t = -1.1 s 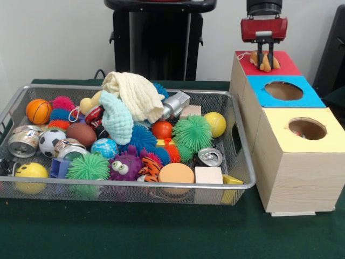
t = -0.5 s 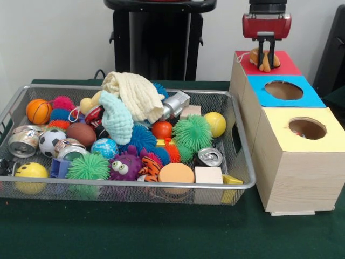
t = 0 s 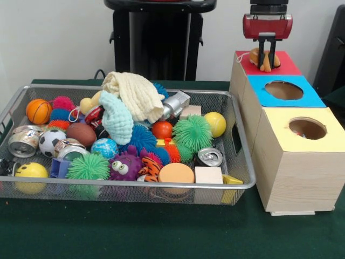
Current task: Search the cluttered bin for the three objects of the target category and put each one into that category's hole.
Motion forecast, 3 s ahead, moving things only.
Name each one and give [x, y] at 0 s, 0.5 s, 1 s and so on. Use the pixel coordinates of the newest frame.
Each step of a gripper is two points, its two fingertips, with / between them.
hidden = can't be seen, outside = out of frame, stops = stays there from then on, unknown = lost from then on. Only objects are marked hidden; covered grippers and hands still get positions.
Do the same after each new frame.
brown plush toy: [264, 59] [273, 55] [279, 54] [265, 56] [259, 57] [257, 56] [251, 49]
wooden sorting box with three holes: [287, 131] [292, 130] [296, 129] [287, 131] stops
gripper: [262, 68]/[262, 68] [278, 63]/[278, 63] [285, 63]/[285, 63] [265, 65]/[265, 65] [253, 69]/[252, 69] [254, 69]/[254, 69] [250, 57]/[249, 57]

